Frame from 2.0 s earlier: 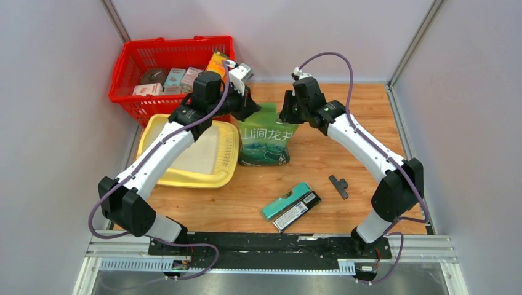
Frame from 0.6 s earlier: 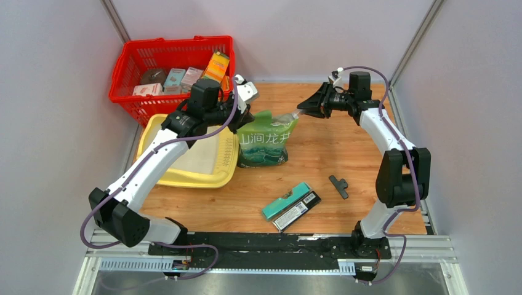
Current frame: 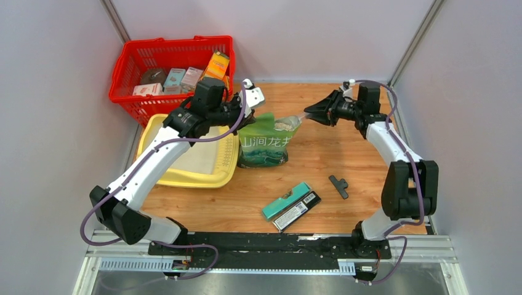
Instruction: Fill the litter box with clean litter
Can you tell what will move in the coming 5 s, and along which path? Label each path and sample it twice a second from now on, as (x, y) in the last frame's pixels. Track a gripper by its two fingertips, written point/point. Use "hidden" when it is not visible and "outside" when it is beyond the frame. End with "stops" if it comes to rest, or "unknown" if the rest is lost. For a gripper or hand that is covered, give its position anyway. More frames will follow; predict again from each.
clear plastic scoop: (292, 121) (293, 119) (293, 120) (299, 113) (297, 115) (296, 115) (291, 115) (280, 111) (247, 113) (219, 121) (210, 127)
robot's left gripper: (255, 120)/(255, 120) (254, 119)/(254, 119) (254, 119)/(254, 119) (251, 116)/(251, 116) (251, 116)/(251, 116) (250, 116)/(250, 116) (250, 112)/(250, 112) (238, 95)/(247, 107) (187, 82)/(204, 94) (174, 104)/(191, 115) (175, 109)/(192, 121)
robot's right gripper: (306, 109)/(307, 113) (309, 106)/(309, 110) (310, 107)/(310, 111) (321, 100)/(322, 103) (320, 102)/(320, 105) (319, 101)/(319, 104) (318, 100)/(318, 104) (301, 94)/(301, 97) (266, 93)/(266, 96) (231, 102)/(233, 104) (219, 110)/(222, 110)

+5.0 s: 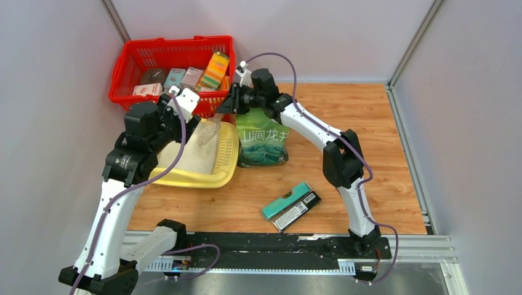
clear plastic scoop: (210, 128) (200, 115) (217, 107) (230, 106) (241, 107) (252, 109) (257, 106) (259, 106) (260, 105) (275, 91) (287, 97)
robot's left gripper: (176, 110)/(193, 121) (176, 112)/(193, 123) (191, 112)/(206, 126) (215, 105)/(224, 116) (236, 104)/(236, 104) (244, 109)/(244, 109) (253, 107)/(253, 107) (255, 109)/(255, 109) (255, 109)/(255, 109) (249, 94)/(256, 108) (257, 100)/(261, 114)
robot's right gripper: (217, 111)/(220, 111) (197, 105)/(201, 104) (212, 101)/(214, 97) (237, 100)/(239, 95) (245, 97)/(248, 93) (269, 101)/(274, 97) (265, 102)/(270, 98) (265, 97)/(270, 94) (264, 92)/(266, 91) (295, 66)/(298, 65) (296, 82)/(299, 80)

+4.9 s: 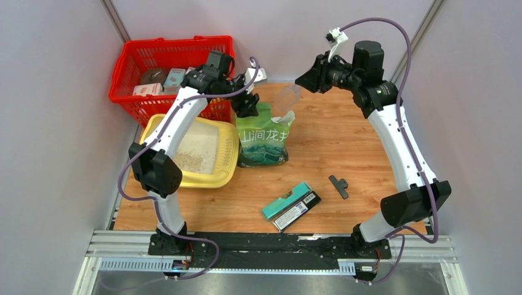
clear plastic scoop: (288, 96) (284, 103) (280, 110) (281, 111) (286, 103) (291, 104) (295, 111) (295, 115) (291, 115) (286, 109) (291, 115)
robot's left gripper: (255, 101)/(259, 114) (275, 101)/(279, 114) (278, 105)/(278, 105) (278, 105)/(278, 105) (267, 88)/(273, 105) (259, 108)/(261, 117) (259, 117)/(259, 117) (258, 112)/(258, 112) (258, 113)/(258, 113) stops
robot's right gripper: (297, 80)/(300, 79) (291, 87)/(294, 86) (290, 95)/(294, 93) (292, 98)/(294, 97) (298, 92)/(301, 90) (302, 91)/(306, 89) (305, 99)/(308, 96) (307, 103)/(309, 99) (300, 108)/(301, 103) (288, 109)/(289, 103) (302, 112)/(304, 106)

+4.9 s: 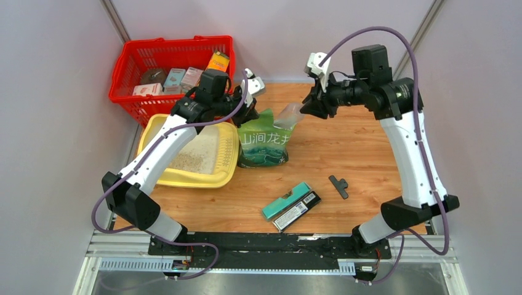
robot's right gripper: (301, 110)/(303, 104) (301, 116)/(303, 110) (301, 111)/(303, 105) (294, 109)/(295, 104) (289, 117)/(292, 114) (283, 124)/(288, 123) (277, 133)/(282, 133) (277, 124)/(280, 126) (299, 112)/(300, 115) (307, 112)/(308, 115) (311, 115)/(312, 119)

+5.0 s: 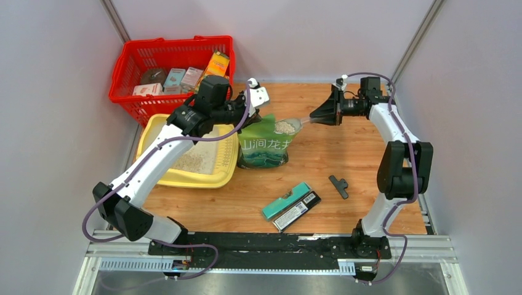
clear plastic scoop: (294, 125) (294, 123) (292, 121) (292, 120) (294, 118) (297, 120) (298, 122) (294, 126) (272, 131) (244, 139) (221, 137)
robot's left gripper: (260, 118)/(260, 118) (260, 118)/(260, 118) (260, 117)/(260, 117) (260, 117)/(260, 117) (260, 117)/(260, 117) (259, 117)/(259, 117) (259, 115)/(259, 115) (251, 96)/(258, 108) (215, 92)/(226, 104) (187, 123)/(199, 134) (174, 155)/(187, 166)
robot's right gripper: (311, 115)/(311, 119) (311, 112)/(312, 115) (310, 110)/(311, 113) (307, 110)/(309, 113) (313, 104)/(313, 108) (319, 107)/(319, 111) (322, 110)/(321, 113) (318, 112)/(317, 115) (293, 112)/(293, 115) (258, 117)/(259, 121) (235, 121)/(236, 124)

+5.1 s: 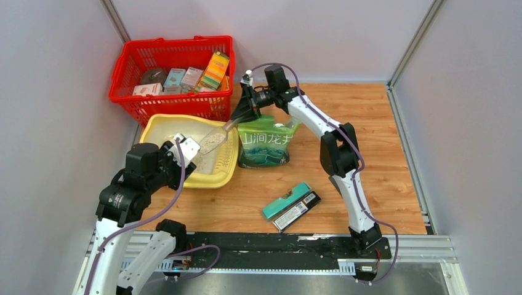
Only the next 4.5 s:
clear plastic scoop: (216, 137) (215, 137) (214, 138) (220, 133) (227, 128) (239, 121) (238, 121) (256, 110) (277, 97) (294, 94)
robot's left gripper: (175, 158)/(187, 169) (180, 153)/(193, 164) (191, 135)/(202, 147) (202, 128)/(210, 140) (220, 126)/(220, 126) (229, 124)/(229, 124) (236, 123)/(236, 123) (238, 122)/(238, 122) (235, 113)/(242, 122) (247, 98)/(254, 110)
robot's right gripper: (231, 119)/(232, 122) (225, 123)/(228, 122) (218, 132)/(220, 128) (225, 130)/(226, 125) (235, 121)/(238, 115) (257, 113)/(262, 107) (248, 114)/(253, 109) (247, 108)/(250, 105) (263, 92)/(266, 90) (309, 80)/(312, 79)

